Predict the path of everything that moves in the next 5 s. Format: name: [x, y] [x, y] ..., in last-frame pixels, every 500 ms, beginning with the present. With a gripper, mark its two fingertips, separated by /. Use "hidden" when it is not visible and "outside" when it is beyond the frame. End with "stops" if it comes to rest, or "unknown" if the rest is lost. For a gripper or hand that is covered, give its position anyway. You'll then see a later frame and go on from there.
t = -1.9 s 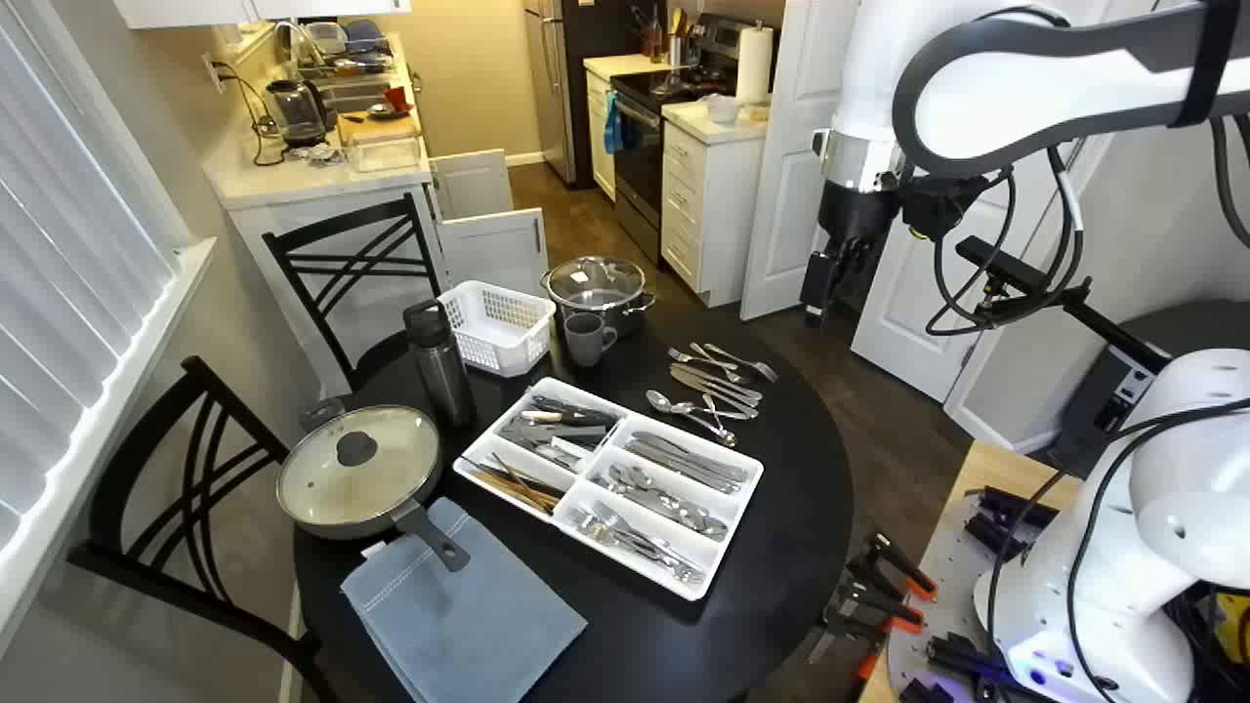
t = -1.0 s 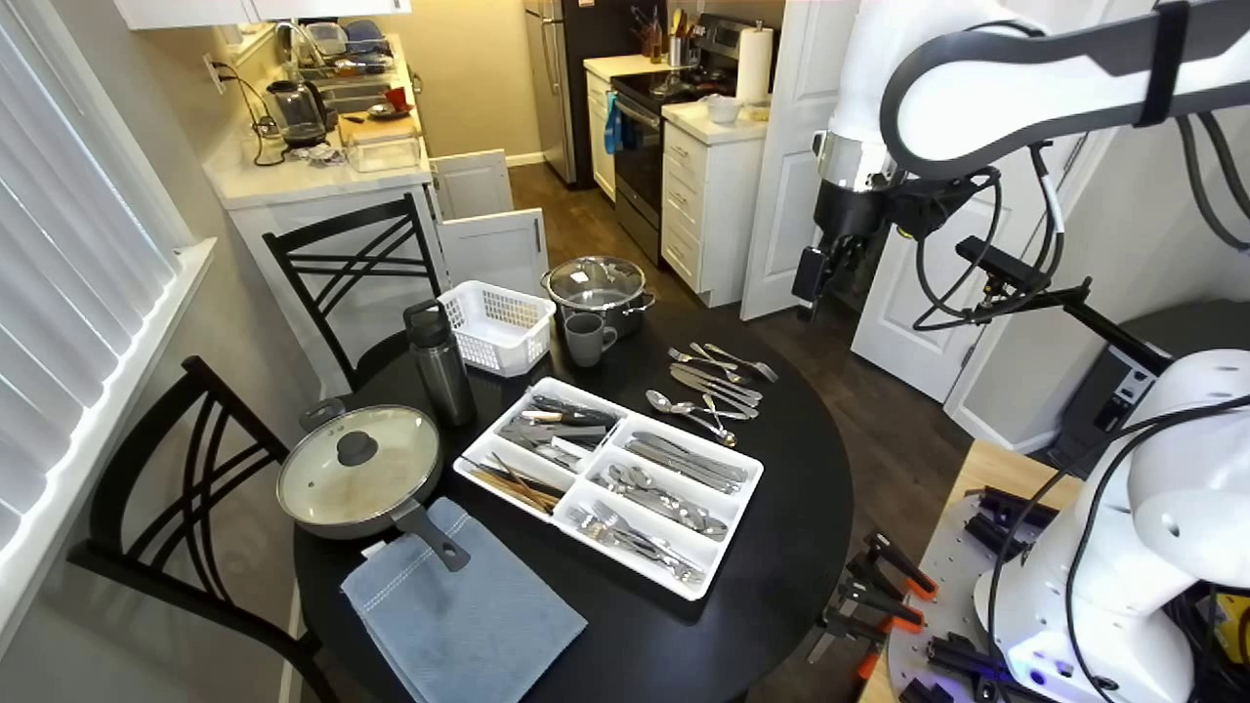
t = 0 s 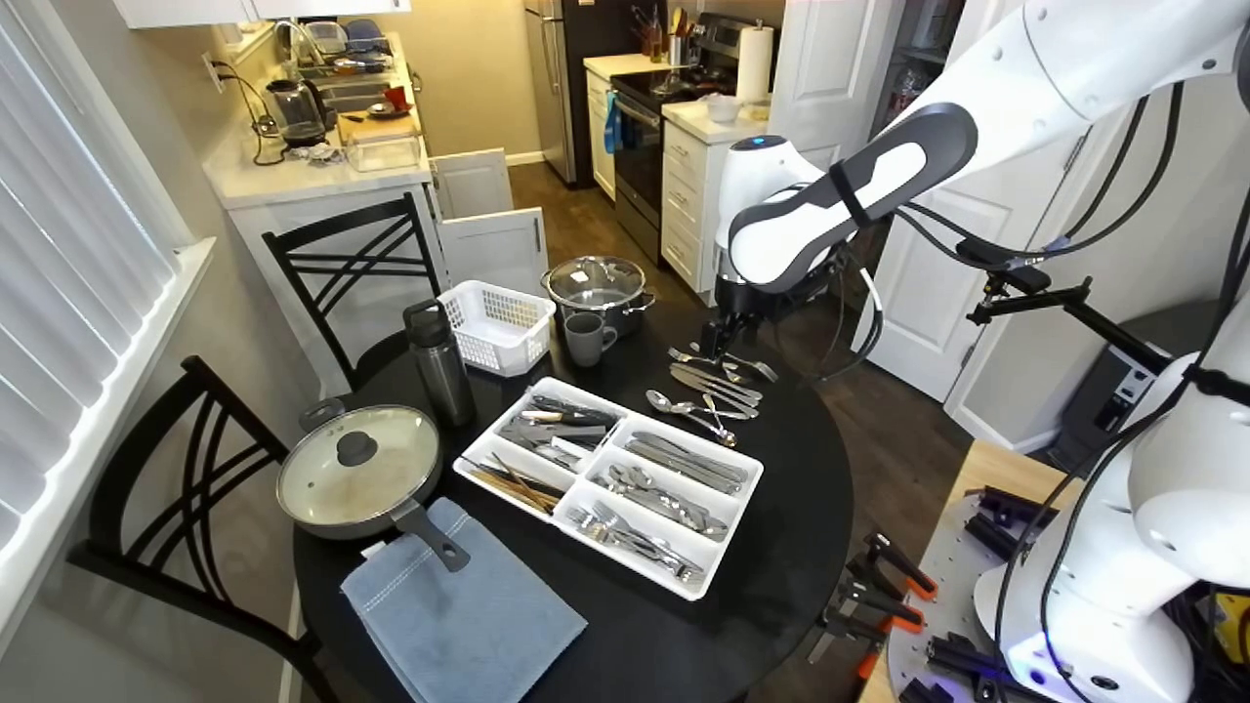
gripper: [748, 346]/[717, 371] [748, 349]/[717, 373] [772, 398]/[743, 424] [748, 409]/[720, 433] [732, 408]/[703, 432] [728, 399]/[698, 421] [716, 410]/[685, 429] [712, 414]/[681, 432] [702, 418]/[682, 430] [694, 417]/[688, 421] [684, 414]/[681, 416]

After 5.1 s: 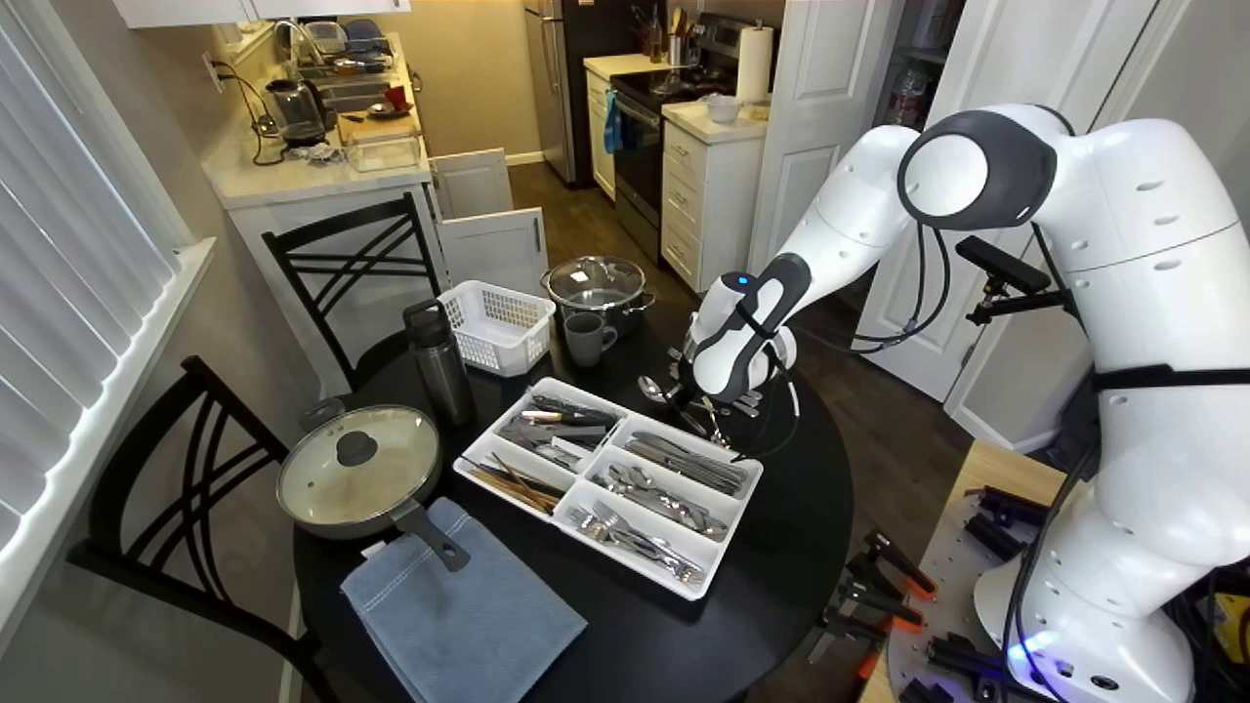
large silver spoon: [676, 406] [654, 394] [650, 395] [635, 400] [638, 420] [657, 456] [669, 478] [669, 492] [664, 495] stops
gripper: [677, 411]/[674, 413] [656, 400]/[653, 400] [654, 401]/[650, 401] [638, 403]/[635, 404] [641, 424]/[638, 426] [666, 458]/[663, 461] [693, 478]/[690, 482] [691, 492]/[688, 496] [667, 488]/[663, 493] [653, 470]/[640, 492] [651, 402]/[631, 431]

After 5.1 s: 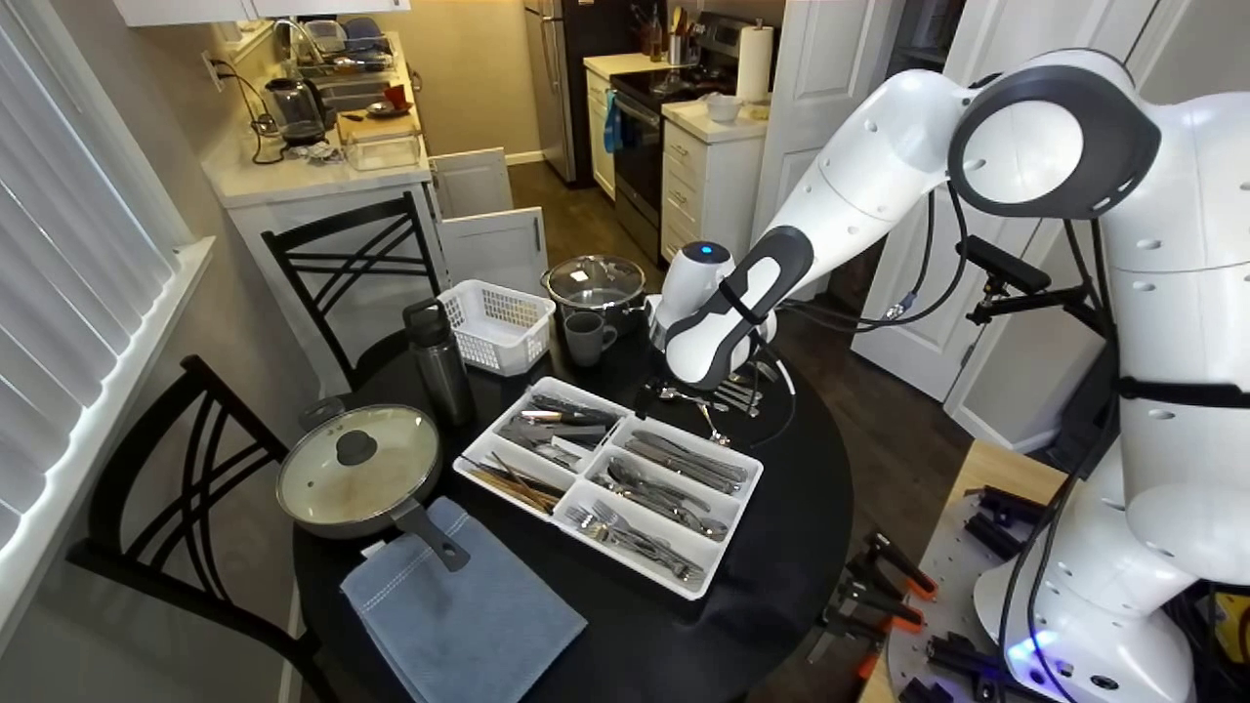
small silver spoon: [689, 398] [689, 398] [689, 398] [689, 398] [689, 398] [689, 398] [687, 396] [672, 389] [644, 390] [633, 392] [633, 392]
shiny silver spoon: [711, 422] [711, 422] [711, 422] [713, 426] [713, 426] [711, 426] [707, 423] [699, 414] [692, 400] [676, 400] [652, 410]
gripper: [663, 388]/[642, 416] [718, 371]/[689, 393] [742, 403]/[706, 421] [742, 411]/[703, 416] [737, 418]/[698, 419] [723, 420]/[702, 421] [708, 420]/[703, 420] [692, 409]/[691, 409] [686, 395]/[685, 395] [677, 387]/[677, 387] [639, 408]/[638, 408]

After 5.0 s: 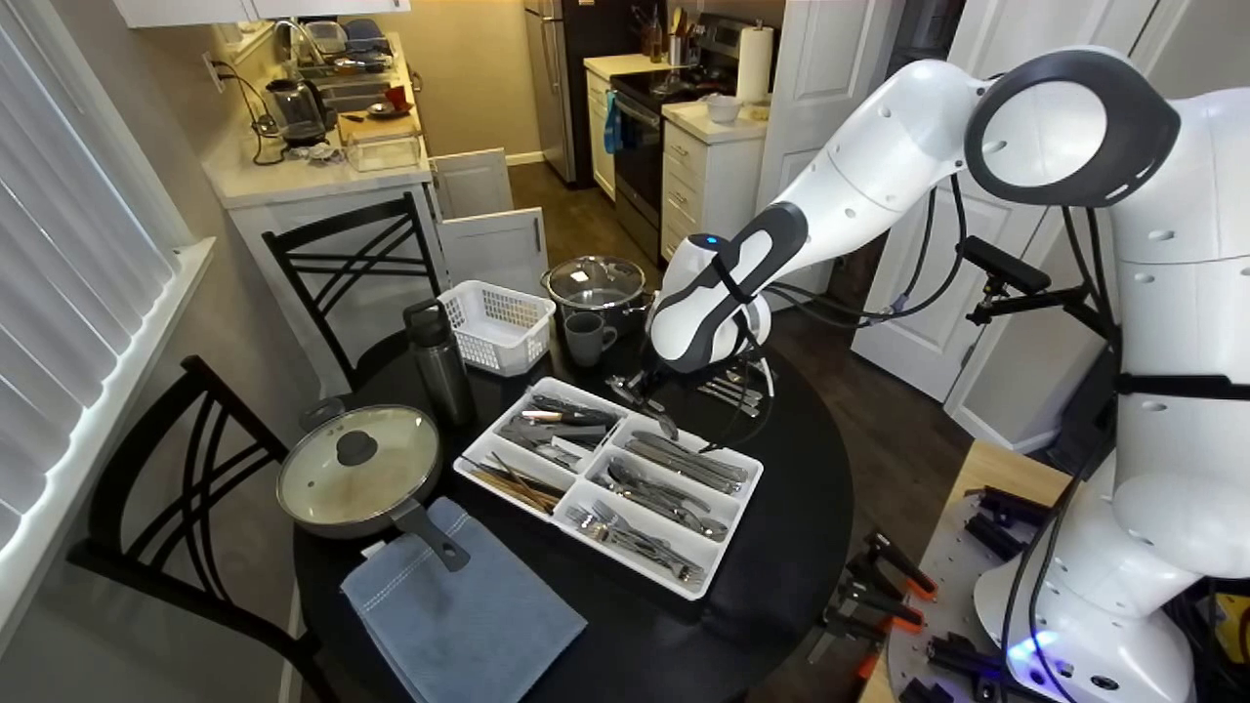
shiny silver spoon: [652, 410] [652, 447] [656, 466] [660, 483] [663, 491] [664, 494] [665, 490] stops
gripper: [639, 408]/[638, 408] [638, 452]/[637, 453] [654, 474]/[654, 474] [666, 467]/[656, 477] [670, 438]/[648, 458] [669, 394]/[646, 419] [667, 398]/[645, 423] [660, 389]/[636, 411] [648, 377]/[622, 395] [664, 368]/[641, 389] [661, 382]/[638, 402]

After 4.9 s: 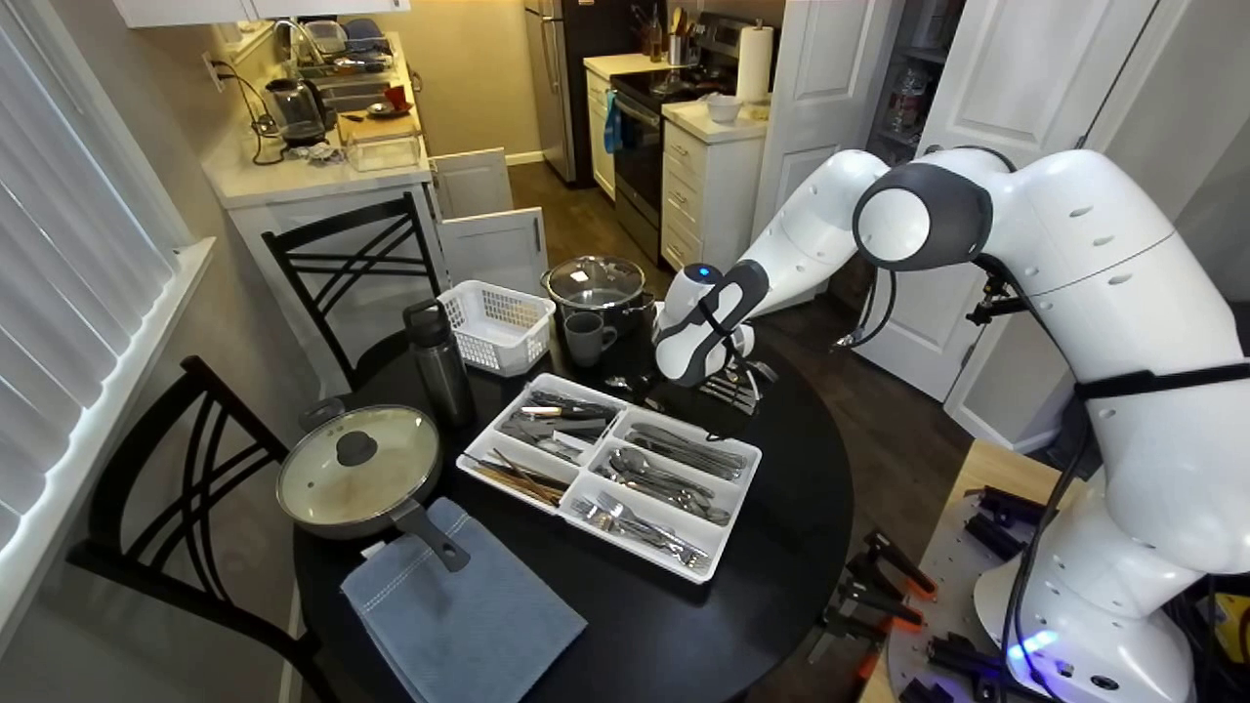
small silver spoon: [633, 392] [633, 392] [633, 392] [633, 392] [633, 392] [631, 386] [621, 364] [607, 367] [602, 383] [632, 415] [665, 446]
gripper: [661, 382]/[639, 403] [657, 366]/[633, 386] [655, 377]/[630, 397] [646, 383]/[631, 395] [639, 387]/[637, 389] [636, 384]/[634, 385] [622, 353]/[621, 354] [608, 369]/[607, 370] [605, 383]/[604, 384] [634, 416]/[634, 418] [668, 451]/[667, 452]

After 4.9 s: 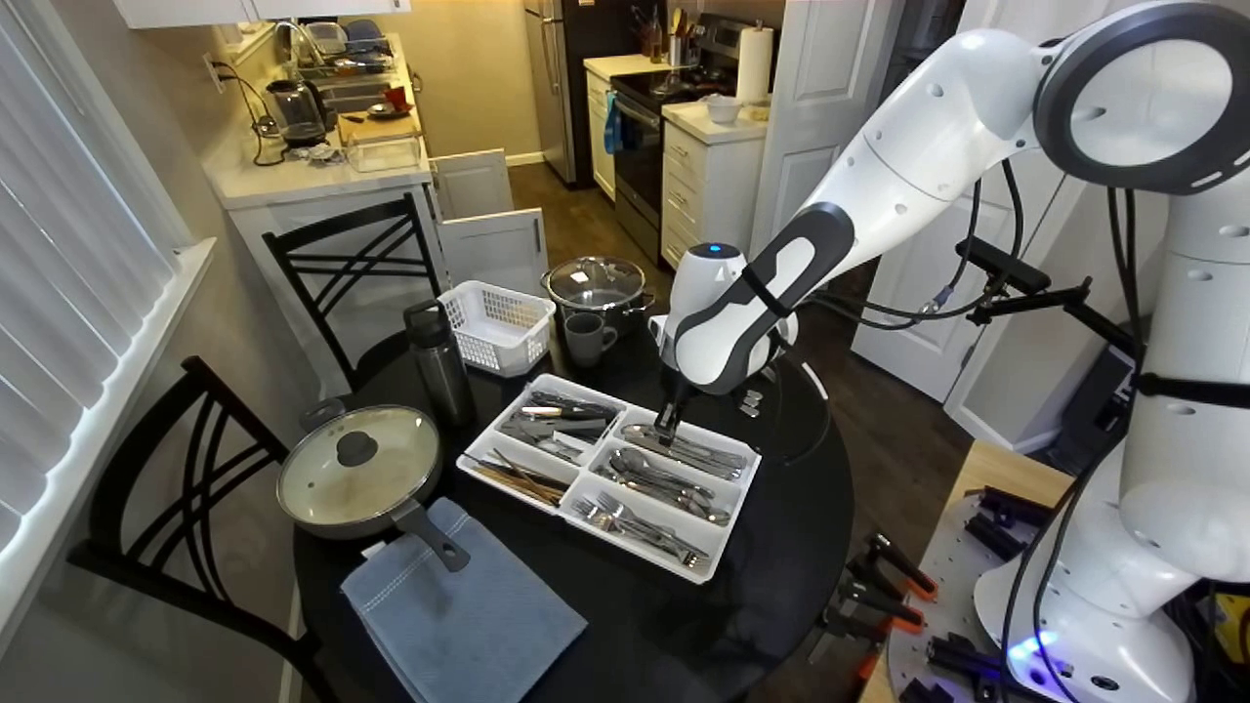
small silver spoon: [666, 439] [660, 463] [660, 471] stops
gripper: [666, 441]/[665, 443] [668, 462]/[667, 464] [670, 450]/[661, 466] [672, 398]/[652, 424] [697, 378]/[676, 401] [723, 388]/[702, 409] [726, 399]/[708, 420] [725, 400]/[707, 421] [723, 399]/[712, 412] [715, 401]/[712, 403] [707, 402]/[704, 404]

